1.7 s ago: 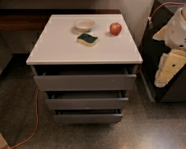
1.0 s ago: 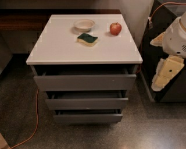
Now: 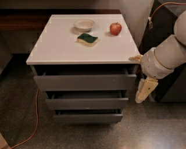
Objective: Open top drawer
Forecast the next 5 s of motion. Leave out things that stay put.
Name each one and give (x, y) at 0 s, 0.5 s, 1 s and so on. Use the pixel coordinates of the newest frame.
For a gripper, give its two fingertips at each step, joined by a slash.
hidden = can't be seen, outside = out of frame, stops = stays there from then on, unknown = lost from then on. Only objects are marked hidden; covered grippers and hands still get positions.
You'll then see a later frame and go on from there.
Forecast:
robot gripper: (129, 59)/(138, 102) (124, 62)/(134, 102) (120, 65)/(132, 103) (118, 67)/(131, 103) (115, 70)/(128, 105) (113, 70)/(125, 103) (111, 69)/(121, 100) (109, 69)/(117, 97) (107, 72)/(113, 93) (108, 74)/(111, 90) (109, 76)/(110, 87)

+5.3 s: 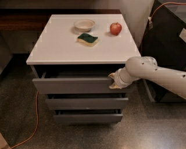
robot gripper: (109, 76)/(110, 87) (109, 79)/(110, 90) (109, 79)/(110, 91) (109, 79)/(110, 91) (109, 79)/(110, 91) (109, 80)/(109, 91) (108, 80)/(109, 91) (108, 80)/(109, 91) (108, 80)/(109, 91) (108, 79)/(111, 100) (108, 80)/(110, 97)

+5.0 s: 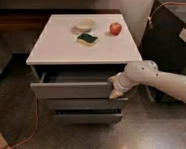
gray drawer: (84, 84) (84, 86) (84, 88) (84, 88) (84, 88) (84, 90) (84, 91) stops
robot gripper: (108, 80)/(110, 97) (111, 84)/(112, 95) (112, 87)/(113, 98) (112, 88)/(113, 99) (113, 88)/(113, 99) (113, 90)/(114, 103) (115, 92)/(116, 111) (114, 79)/(117, 114) (111, 74)/(113, 106) (108, 78)/(109, 91) (108, 80)/(109, 82)

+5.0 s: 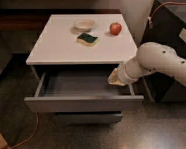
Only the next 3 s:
gray drawer: (84, 91) (84, 91) (84, 91) (84, 92) (84, 94) (84, 96) (83, 99)
robot gripper: (108, 80)/(109, 82) (108, 85)/(108, 87) (108, 89)/(108, 91) (108, 92)/(108, 95) (108, 95)/(108, 98) (108, 99)/(109, 102) (110, 104)/(110, 107)

